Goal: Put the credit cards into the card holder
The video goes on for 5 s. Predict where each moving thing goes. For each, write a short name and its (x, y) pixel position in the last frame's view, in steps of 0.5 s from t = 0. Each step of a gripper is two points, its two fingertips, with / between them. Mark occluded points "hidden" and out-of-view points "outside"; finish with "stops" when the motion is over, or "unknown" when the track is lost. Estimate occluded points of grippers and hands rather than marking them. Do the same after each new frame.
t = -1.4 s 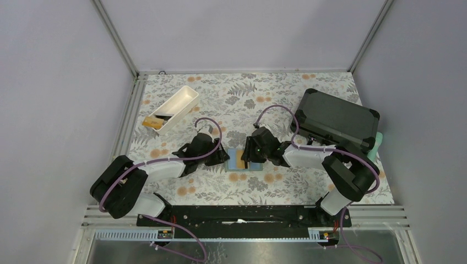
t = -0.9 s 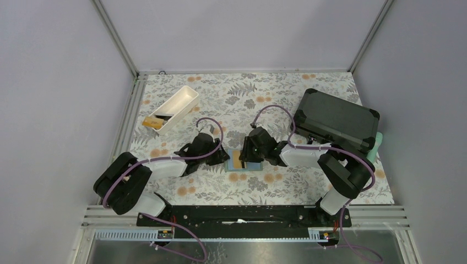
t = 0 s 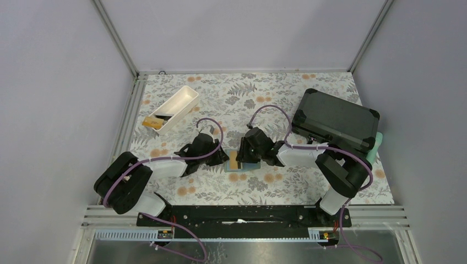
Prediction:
robot's left gripper: (225, 159)/(229, 158) (224, 159)/(228, 158) (221, 161)/(228, 159) (210, 158)/(222, 155) (182, 138)/(199, 129) (146, 128)/(161, 114) (139, 135)/(148, 120) (139, 127)/(145, 115) (143, 126)/(147, 117) (145, 123)/(147, 119) (145, 121)/(146, 119)
robot's right gripper: (237, 159)/(241, 159) (236, 159)/(240, 160) (233, 159)/(240, 159) (233, 153)/(243, 153) (243, 144)/(255, 143) (251, 148)/(264, 147) (249, 150)/(261, 148) (248, 151)/(259, 149) stops

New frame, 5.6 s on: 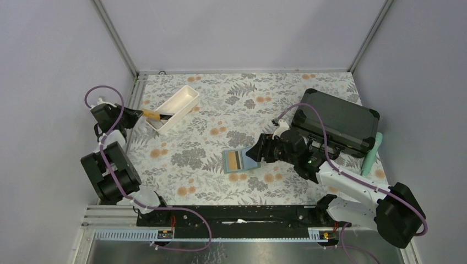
orange credit card: (150, 114) (158, 114) (193, 118) (224, 151) (237, 164) (237, 162) (236, 159) (234, 156) (232, 160) stops
robot's left gripper: (141, 112)/(141, 111) (141, 109)/(141, 108) (192, 113)/(192, 113) (232, 153)/(232, 153) (234, 152)/(234, 152) (233, 150)/(235, 155) (234, 154)/(234, 154) (233, 152)/(233, 152) (230, 159)/(230, 158) (231, 160)/(231, 160) (231, 163)/(231, 163)
robot's right gripper: (247, 153)/(257, 152) (248, 153)/(258, 153) (251, 143)/(259, 142) (245, 151)/(246, 148) (240, 158)/(240, 158) (238, 157)/(238, 157) (238, 152)/(238, 152) (242, 150)/(245, 149) (255, 156)/(264, 157) (258, 161)/(264, 163) (256, 162)/(260, 164)

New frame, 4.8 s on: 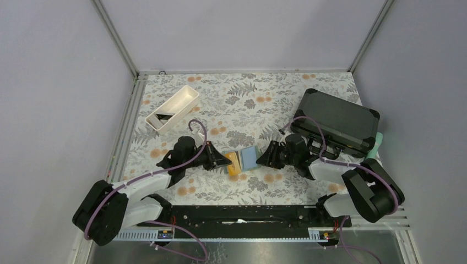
robot's left gripper: (231, 162)/(231, 162) (232, 162)/(232, 161) (233, 159)/(233, 159) (235, 156)/(235, 156) (236, 153)/(237, 153) (237, 155)/(237, 155) (238, 157)/(239, 157) (240, 159)/(241, 158) stops

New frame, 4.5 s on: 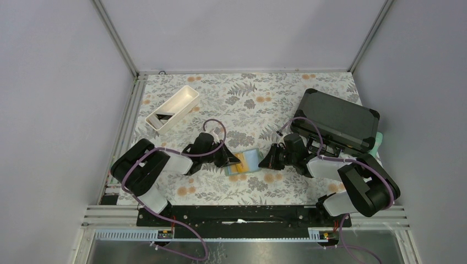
robot's left gripper: (239, 161)/(240, 161) (242, 161)/(242, 161) (243, 161)/(245, 160) (237, 157)/(248, 154) (224, 158)/(240, 155) (221, 154)/(236, 152) (231, 154)/(241, 151) (235, 156)/(245, 152) (235, 158)/(244, 155) (238, 159)/(247, 155) (242, 159)/(250, 155)

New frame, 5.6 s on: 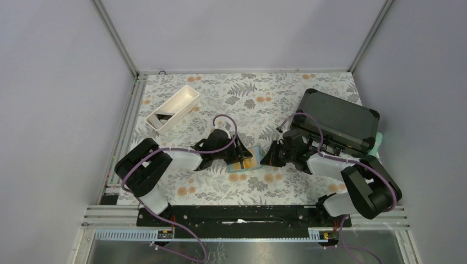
robot's left gripper: (244, 159)/(252, 155) (246, 158)/(253, 154) (247, 159)/(254, 155) (247, 159)/(255, 155) (247, 159)/(255, 155) (247, 159)/(255, 155) (248, 160)/(256, 156) (248, 160)/(256, 157) (246, 161)/(256, 157) (234, 153)/(250, 150) (224, 160)/(236, 156)
robot's right gripper: (261, 162)/(261, 162) (261, 163)/(261, 163) (261, 163)/(261, 163) (261, 163)/(262, 164) (261, 161)/(263, 162) (263, 162)/(263, 162) (263, 162)/(263, 162) (263, 163)/(263, 163) (263, 162)/(263, 162) (264, 159)/(272, 160) (257, 156)/(262, 156)

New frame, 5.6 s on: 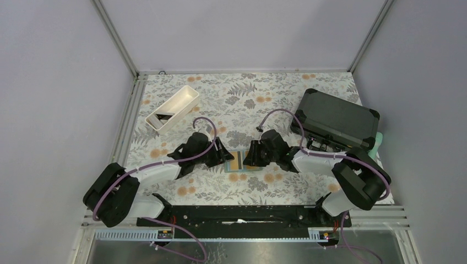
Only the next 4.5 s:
robot's left gripper: (225, 160)/(233, 157) (228, 163)/(236, 160) (229, 163)/(237, 159) (229, 163)/(237, 159) (231, 162)/(239, 158) (236, 160)/(243, 156) (237, 159)/(244, 156) (241, 158)/(245, 157) (244, 158)/(248, 157) (245, 160)/(248, 159)
robot's right gripper: (243, 163)/(248, 163) (242, 162)/(247, 162) (248, 160)/(254, 160) (257, 162)/(263, 163) (258, 165)/(262, 165) (257, 164)/(260, 165) (257, 164)/(259, 165) (256, 162)/(260, 162) stops

